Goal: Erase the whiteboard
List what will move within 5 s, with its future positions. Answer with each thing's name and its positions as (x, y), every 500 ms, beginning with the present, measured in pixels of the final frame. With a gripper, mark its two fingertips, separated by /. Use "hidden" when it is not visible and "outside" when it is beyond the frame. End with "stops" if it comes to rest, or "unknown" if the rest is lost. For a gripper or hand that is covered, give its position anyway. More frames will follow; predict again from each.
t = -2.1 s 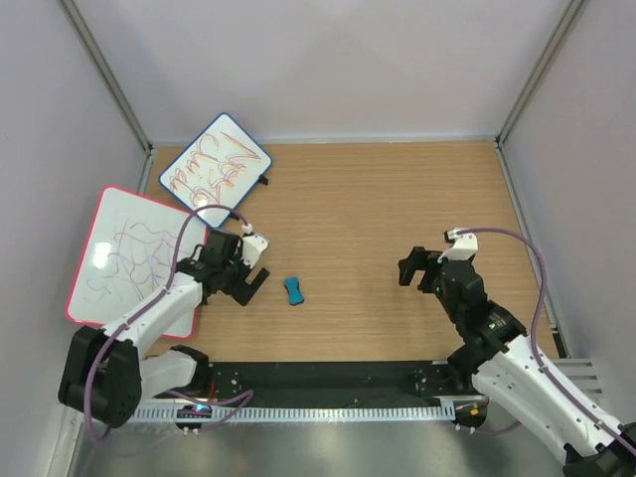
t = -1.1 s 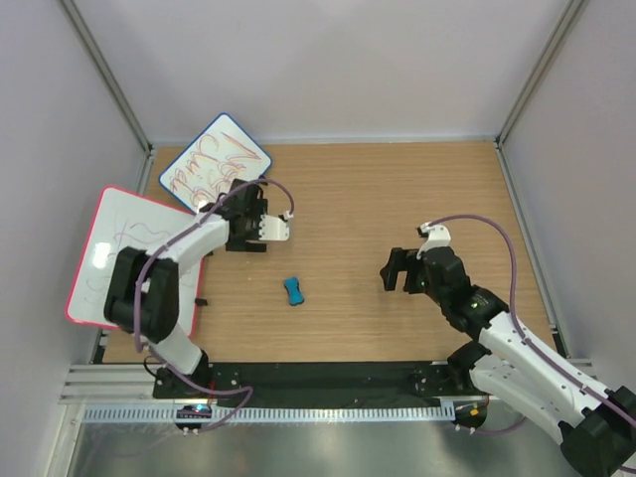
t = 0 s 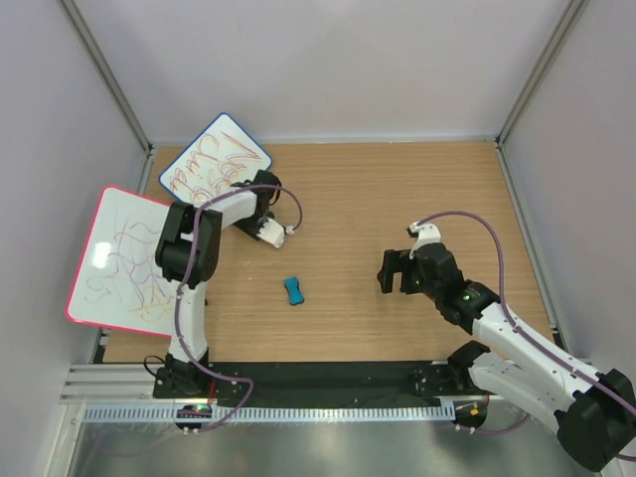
blue-framed whiteboard: (217, 170) (219, 171) (231, 185) (245, 209) (267, 229) stops
blue eraser: (294, 291) (294, 291) (294, 291) (306, 307) (311, 312) stops
robot's left gripper: (238, 213)/(232, 221) (235, 218)/(233, 221) (243, 237)/(240, 240) (250, 264)/(247, 266) (266, 286)/(262, 288) (274, 282)/(259, 294) (272, 254)/(269, 279) (210, 227)/(232, 249) (189, 198)/(208, 204) (195, 205)/(211, 210) (195, 206)/(210, 212)
robot's right gripper: (378, 276)/(410, 271) (380, 273)/(412, 268) (381, 274)/(413, 270) (384, 273)/(416, 270) (382, 278)/(414, 274) (377, 283)/(408, 277) (344, 281)/(365, 260) (323, 308)/(323, 274) (322, 311)/(313, 280) (318, 326)/(308, 302) (312, 322)/(305, 302)

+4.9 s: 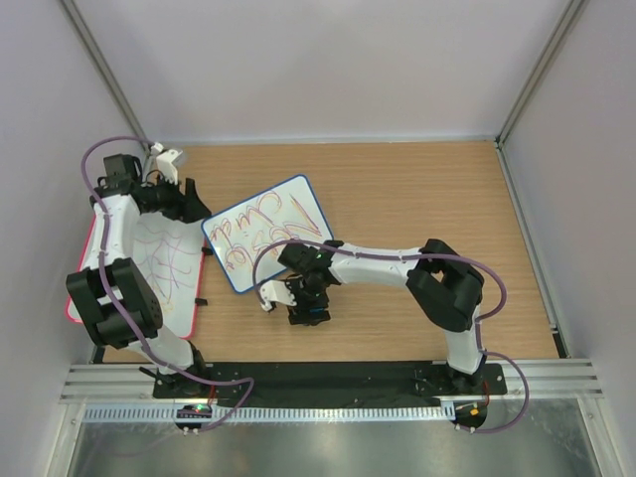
blue eraser: (311, 312) (311, 312) (310, 310) (309, 309) (309, 309) (306, 307) (303, 297) (287, 255) hidden hidden hidden
robot's left gripper: (195, 206)/(210, 212) (194, 206)/(209, 212) (194, 206)/(209, 212) (194, 206)/(209, 213) (192, 208)/(208, 214) (196, 211)/(210, 216) (201, 213)/(212, 218) (202, 220)/(209, 223) (207, 226)/(210, 227) stops
robot's right gripper: (313, 324)/(306, 302) (312, 320)/(307, 302) (311, 318)/(306, 300) (311, 317)/(307, 301) (313, 318)/(309, 303) (311, 315)/(309, 306) (310, 309)/(309, 299) (288, 259)/(293, 249) (282, 199)/(290, 193) (277, 196)/(285, 191) (235, 217)/(243, 211)

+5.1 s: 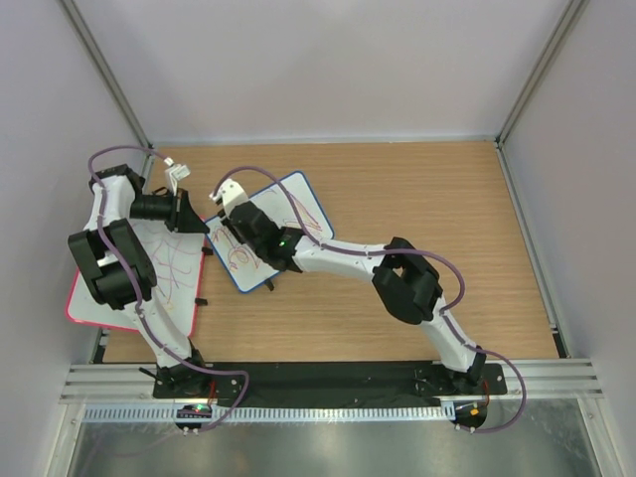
robot's right gripper: (236, 219)/(244, 213) (288, 191)/(297, 187) (250, 210)/(258, 204) (284, 197)/(293, 193) (273, 200)/(280, 195) (231, 245)/(236, 237) (227, 229)/(234, 223) (232, 225)/(239, 219) (241, 247)/(248, 241) (241, 226)/(249, 221) (238, 221)/(245, 215)

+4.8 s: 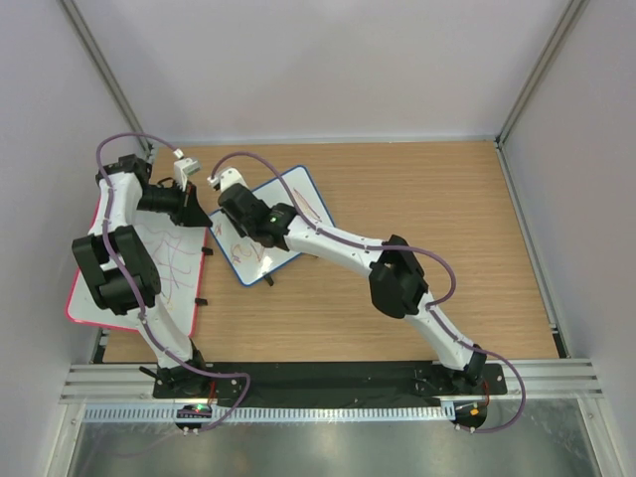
robot's left gripper: (212, 222)/(213, 223) (210, 223)/(211, 224) (210, 224)/(210, 224) (212, 221)/(213, 222) (213, 219)/(214, 220) (214, 219)/(215, 220) (214, 218)/(215, 219) (212, 212)/(217, 217) (207, 203)/(215, 208) (217, 215)/(220, 216) (218, 213)/(219, 213)
robot's right gripper: (241, 220)/(249, 215) (231, 223)/(239, 217) (224, 245)/(232, 238) (225, 240)/(232, 234) (225, 231)/(232, 224) (231, 227)/(238, 220) (237, 227)/(244, 221) (239, 230)/(246, 224) (241, 232)/(248, 227) stops

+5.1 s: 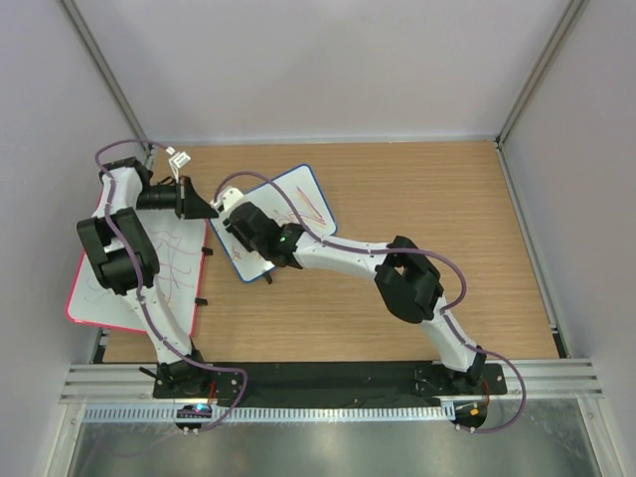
robot's right gripper: (243, 233)/(250, 227) (234, 234)/(238, 226) (231, 237)/(235, 228) (225, 231)/(230, 223) (225, 230)/(229, 221) (245, 255)/(250, 247) (232, 241)/(238, 233) (232, 233)/(239, 225) (238, 273)/(243, 265) (261, 238)/(268, 232) (275, 223)/(283, 218)

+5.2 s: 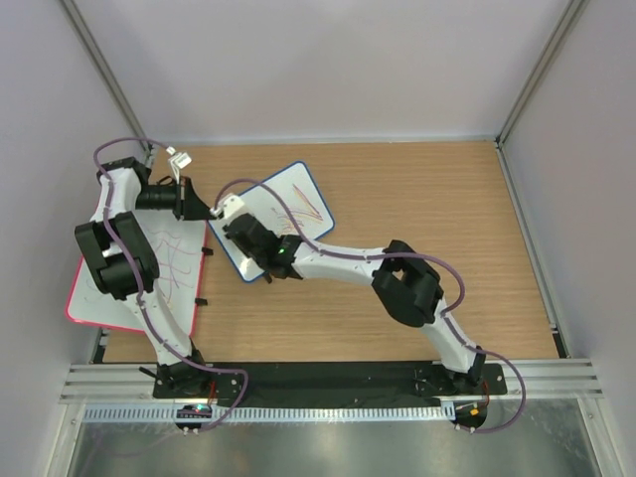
robot's right gripper: (242, 237)/(250, 231) (272, 225)/(279, 220) (279, 206)/(287, 201) (238, 232)/(246, 227) (306, 196)/(314, 193) (244, 232)/(252, 227) (306, 182)/(315, 179) (301, 195)/(309, 192) (311, 209)/(319, 206) (287, 181)/(296, 178) (315, 217)/(323, 214)

